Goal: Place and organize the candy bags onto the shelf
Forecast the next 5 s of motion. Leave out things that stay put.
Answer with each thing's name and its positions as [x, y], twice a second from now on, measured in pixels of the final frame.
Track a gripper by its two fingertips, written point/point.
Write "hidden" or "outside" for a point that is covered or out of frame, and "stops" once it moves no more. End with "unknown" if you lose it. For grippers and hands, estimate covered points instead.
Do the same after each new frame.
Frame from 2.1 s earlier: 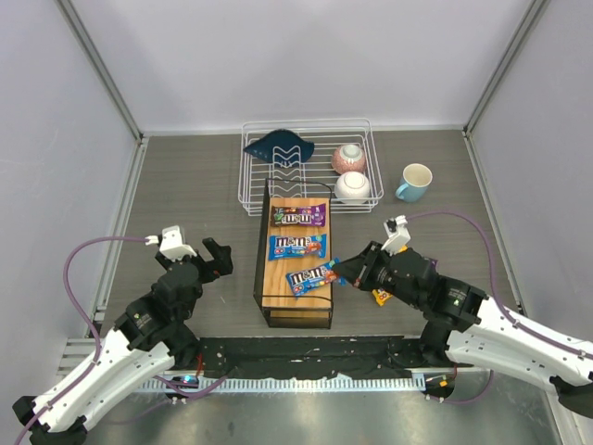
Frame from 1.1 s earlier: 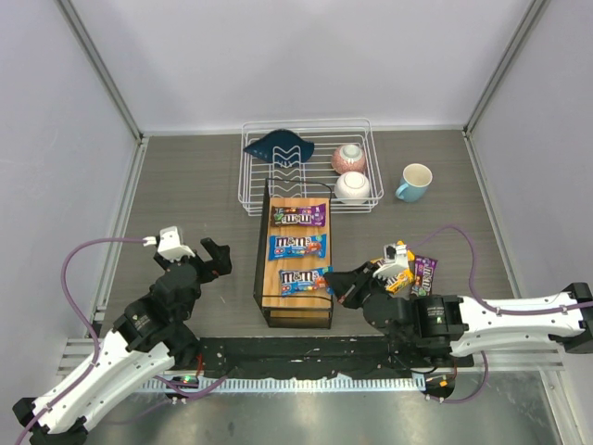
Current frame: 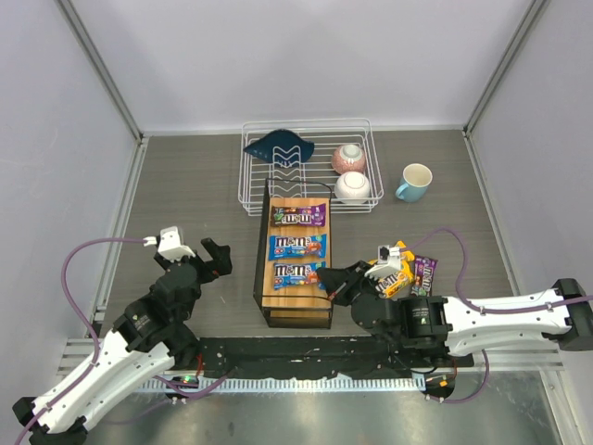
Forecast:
robot's right gripper: [320, 270]/[320, 270] [319, 269]/[319, 269] [316, 270]/[318, 271] [319, 271]/[327, 274] [318, 269]/[325, 273] [322, 272]/[325, 274] [321, 272]/[321, 272] [321, 269]/[321, 269] [319, 267]/[319, 267] [316, 265]/[323, 269] [331, 265]/[339, 269]

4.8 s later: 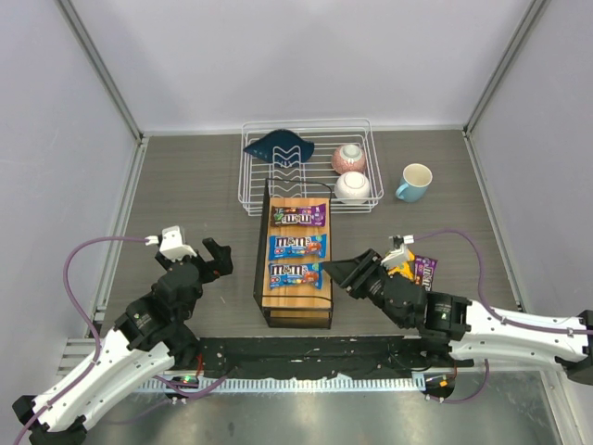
robot's right gripper: [323, 263]/[330, 268] [364, 264]/[373, 271] [381, 249]/[400, 258] [396, 249]/[413, 260] [395, 259]/[412, 268] [397, 263]/[408, 271] [401, 265]/[406, 273] [405, 270]/[412, 279] [411, 267]/[414, 271] stops

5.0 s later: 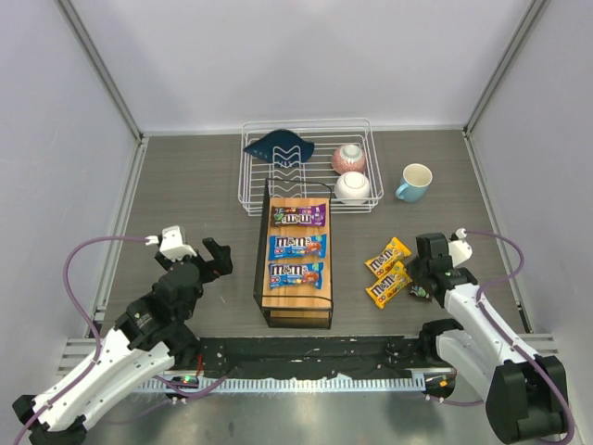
yellow M&M's bag: [388, 285] [387, 286] [384, 289] [377, 288] [374, 288] [373, 287] [373, 287] [373, 288] [367, 289] [363, 288] [359, 286]
robot's right gripper: [411, 269]/[411, 269] [411, 277]/[411, 277] [406, 283]/[406, 283] [398, 292]/[398, 292] [390, 291]/[393, 293] [394, 272]/[409, 286] [390, 270]/[405, 284] [382, 269]/[395, 281] [382, 279]/[391, 288] [382, 282]/[386, 286] [381, 281]/[381, 281]

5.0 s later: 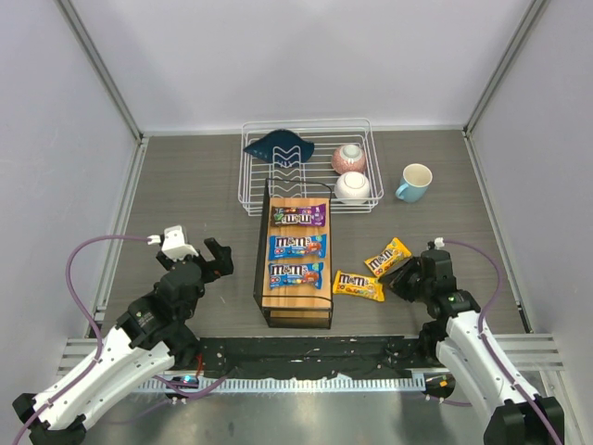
yellow M&M's bag: [359, 286] [355, 272] [353, 259] [346, 256] [342, 263] [335, 269] [331, 277] [330, 288] [328, 294] [324, 294] [318, 295]
robot's right gripper: [381, 281]/[381, 281] [373, 262]/[373, 262] [364, 246]/[364, 246] [358, 241]/[358, 241] [353, 247]/[353, 247] [341, 255]/[341, 255] [339, 262]/[339, 262] [347, 273]/[347, 273] [345, 281]/[345, 281] [342, 282]/[342, 282] [337, 284]/[337, 284]

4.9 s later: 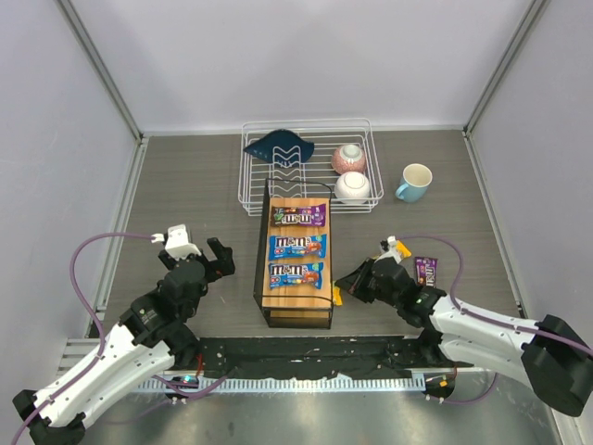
robot's right gripper: [337, 283]/[337, 283] [330, 286]/[330, 286] [327, 287]/[327, 287] [324, 289]/[324, 289] [323, 289]/[323, 289] [324, 290]/[324, 290] [323, 290]/[327, 292] [331, 279]/[338, 285] [370, 249]/[378, 257] [387, 243]/[404, 256] [399, 240]/[412, 250]

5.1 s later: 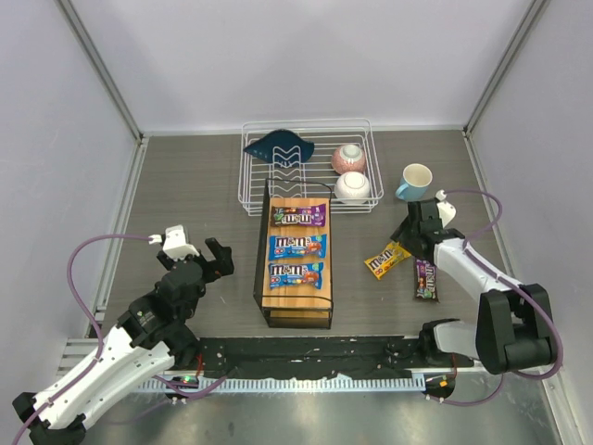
yellow M&M's bag: [387, 258] [387, 258] [386, 261] [381, 268] [376, 277] [372, 283] [365, 286] [358, 288] stops
robot's right gripper: [397, 238]/[411, 248] [392, 233]/[406, 242] [391, 237]/[405, 245] [391, 250]/[401, 256] [389, 260]/[399, 266] [386, 268]/[395, 274] [380, 273]/[389, 280] [370, 279]/[381, 288] [368, 279]/[381, 289] [365, 282]/[377, 293] [360, 279]/[370, 290]

